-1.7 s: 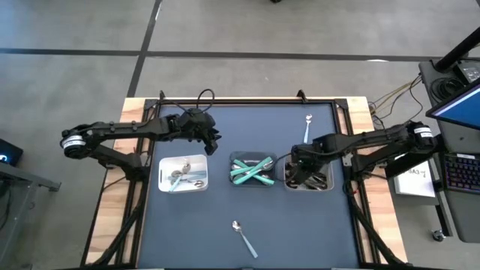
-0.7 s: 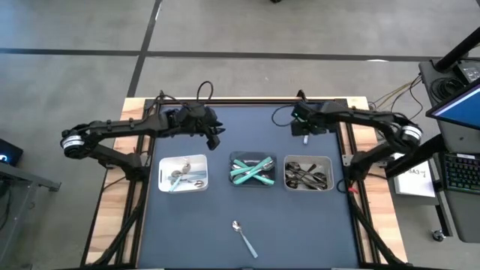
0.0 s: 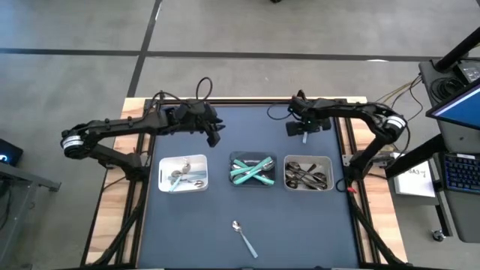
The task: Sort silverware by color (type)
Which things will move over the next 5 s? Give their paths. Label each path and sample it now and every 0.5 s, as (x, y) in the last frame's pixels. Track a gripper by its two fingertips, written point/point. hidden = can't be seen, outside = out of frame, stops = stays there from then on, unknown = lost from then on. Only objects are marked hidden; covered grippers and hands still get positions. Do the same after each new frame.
light blue handled spoon: (307, 129) (307, 129) (290, 118) (271, 108) (260, 115) (253, 120) (251, 121) (251, 121) (228, 132) (205, 147) (183, 169)
robot's left gripper: (222, 122)/(225, 126) (222, 121)/(224, 125) (222, 121)/(225, 125) (237, 127)/(238, 131) (246, 121)/(247, 124) (250, 118)/(251, 122) (251, 117)/(252, 120) (251, 119)/(251, 119) (241, 129)/(241, 129) (205, 143)/(205, 143) (189, 165)/(189, 165)
robot's right gripper: (302, 131)/(308, 130) (304, 133)/(308, 132) (302, 132)/(302, 132) (269, 114)/(270, 114) (259, 124)/(260, 124) (255, 129)/(256, 128) (253, 132)/(253, 131) (253, 132)/(253, 132) (254, 134)/(255, 133) (257, 133)/(258, 132) (260, 145)/(261, 144)

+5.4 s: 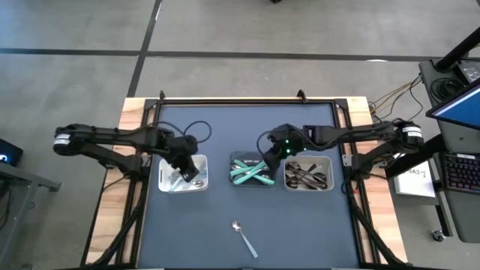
light blue handled spoon: (245, 238) (245, 238) (245, 238) (245, 238) (245, 237) (246, 235) (234, 211) (217, 168) (189, 169) (187, 172) (187, 173)
robot's left gripper: (190, 168)/(192, 170) (217, 196)/(217, 201) (233, 212)/(229, 217) (237, 230)/(235, 232) (245, 235)/(242, 238) (237, 231)/(236, 231) (228, 211)/(228, 211) (211, 170)/(211, 170) (182, 161)/(182, 161) (179, 163)/(180, 167) (178, 152)/(179, 154)
robot's right gripper: (263, 155)/(263, 154) (264, 172)/(264, 171) (265, 174)/(266, 173) (283, 177)/(284, 176) (284, 183)/(285, 181) (285, 184)/(286, 182) (287, 187)/(288, 186) (293, 175)/(294, 174) (290, 175)/(291, 174) (287, 165)/(287, 164) (286, 157)/(287, 156)

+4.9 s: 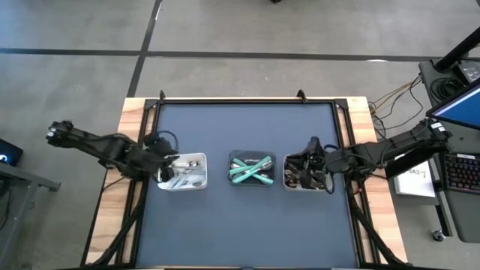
robot's left gripper: (179, 153)/(180, 156) (171, 149)/(172, 150) (184, 150)/(185, 152) (190, 156)/(190, 157) (191, 157)/(191, 159) (191, 157)/(191, 158) (190, 155)/(190, 156) (190, 155)/(190, 156) (189, 154)/(189, 156) stops
robot's right gripper: (286, 160)/(286, 159) (285, 156)/(285, 155) (288, 152)/(289, 151) (285, 154)/(286, 154) (282, 159)/(283, 158) (282, 151)/(283, 150) (277, 140)/(278, 139) (273, 130)/(274, 130) (273, 125)/(273, 125) (285, 121)/(286, 121) (306, 125)/(306, 124)

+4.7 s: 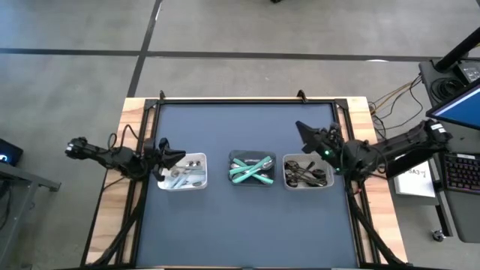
robot's right gripper: (294, 122)/(295, 121) (310, 127)/(311, 127) (323, 124)/(322, 124) (320, 127)/(320, 127) stops

